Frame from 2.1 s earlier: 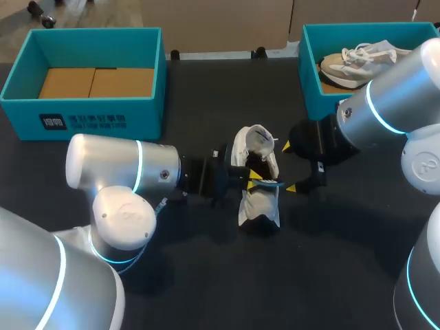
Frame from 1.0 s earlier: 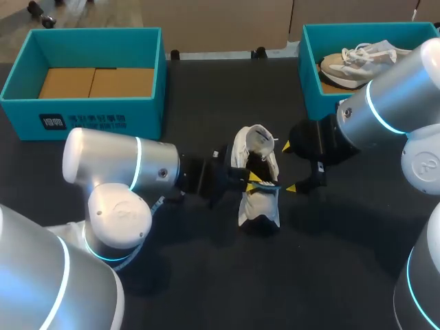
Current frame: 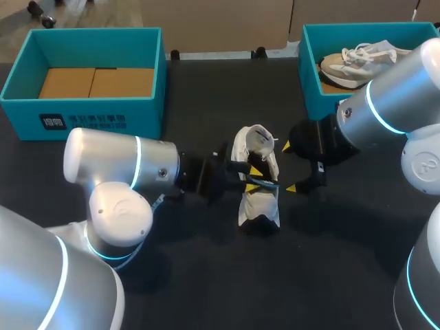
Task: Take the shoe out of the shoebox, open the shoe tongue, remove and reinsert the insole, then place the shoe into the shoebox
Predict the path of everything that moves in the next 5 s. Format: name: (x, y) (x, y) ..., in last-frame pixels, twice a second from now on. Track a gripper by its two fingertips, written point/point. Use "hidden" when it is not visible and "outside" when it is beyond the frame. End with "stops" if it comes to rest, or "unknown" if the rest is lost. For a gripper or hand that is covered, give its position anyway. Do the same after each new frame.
robot's left gripper: (260, 176)/(258, 184) (262, 186)/(261, 188) (257, 183)/(256, 184) (263, 176)/(260, 185) (261, 187)/(260, 189) (264, 172)/(258, 190) (260, 159)/(252, 185) (255, 152)/(245, 178) (251, 145)/(236, 170) (252, 140)/(227, 169) (250, 141)/(222, 168)
robot's right gripper: (290, 189)/(287, 154) (290, 189)/(287, 154) (290, 189)/(287, 154) (290, 189)/(287, 154) (290, 189)/(287, 154) (290, 189)/(287, 154) (290, 189)/(287, 154) (290, 189)/(287, 154) (291, 189)/(287, 155) (304, 184)/(299, 150) (322, 166)/(316, 133)

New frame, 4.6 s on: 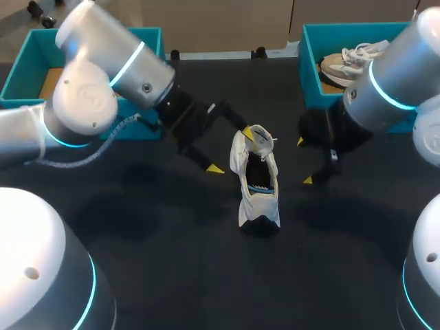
robot's left gripper: (251, 141)/(225, 170) (250, 140)/(222, 168) (250, 141)/(222, 168) (246, 150)/(213, 172) (240, 149)/(215, 161) (223, 156)/(222, 156) (237, 171)/(236, 171) (247, 168)/(246, 168) (252, 170)/(251, 170) (253, 179)/(253, 179) (257, 184)/(256, 184)
robot's right gripper: (307, 182)/(302, 149) (326, 164)/(320, 131) (342, 143)/(335, 110) (350, 138)/(342, 104) stops

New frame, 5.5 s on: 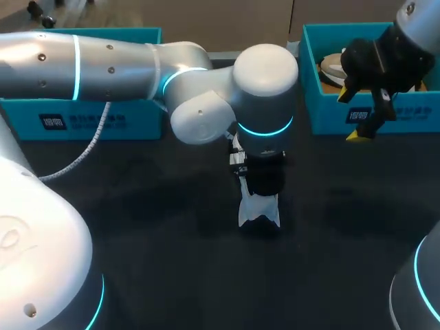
robot's left gripper: (261, 186)/(260, 186) (259, 197)/(259, 197) (262, 201)/(262, 202) (259, 210)/(258, 210) (258, 212)/(258, 212) (256, 193)/(256, 193) (256, 177)/(256, 177) (267, 175)/(246, 173) (272, 171)/(236, 171) (271, 156)/(236, 155) (271, 138)/(237, 136)

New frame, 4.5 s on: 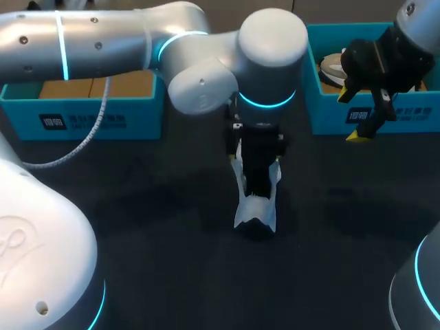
robot's left gripper: (271, 156)/(236, 155) (271, 138)/(237, 136) (260, 138)/(252, 137) (251, 150)/(251, 150) (256, 144)/(255, 144) (271, 152)/(264, 151) (261, 157)/(255, 156) (259, 156)/(251, 155) (260, 168)/(251, 169) (258, 164)/(245, 168) (246, 158)/(230, 169)

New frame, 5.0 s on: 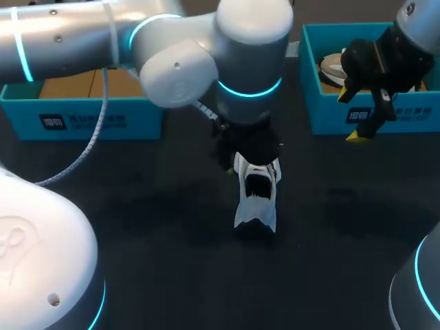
white and black sneaker: (256, 183) (256, 183) (256, 183) (256, 183) (256, 183) (256, 183) (256, 183) (256, 183) (253, 175) (247, 163) (244, 143)
robot's left gripper: (246, 158)/(230, 169) (237, 156)/(209, 179) (236, 154)/(210, 180) (233, 160)/(219, 194) (253, 175)/(245, 211) (259, 190)/(256, 227) (260, 201)/(259, 236) (258, 213)/(257, 232) (258, 223)/(258, 230) (249, 209)/(250, 215) (244, 187)/(244, 193)

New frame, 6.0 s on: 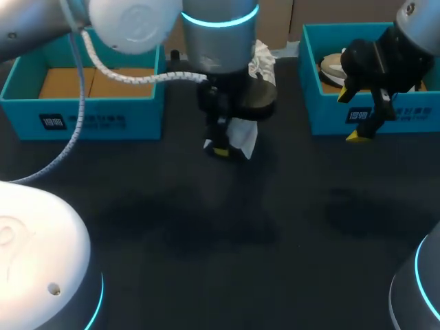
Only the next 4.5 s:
white and black sneaker: (242, 101) (201, 94) (161, 87) (120, 80) (86, 70) (43, 58) (17, 44) (19, 38) stops
robot's left gripper: (226, 147)/(223, 153) (190, 134)/(188, 140) (144, 122)/(142, 128) (100, 123)/(98, 128) (65, 113)/(62, 118) (22, 102)/(19, 107) (2, 82)/outside (4, 75)/(2, 80) (4, 75)/(2, 80) outside

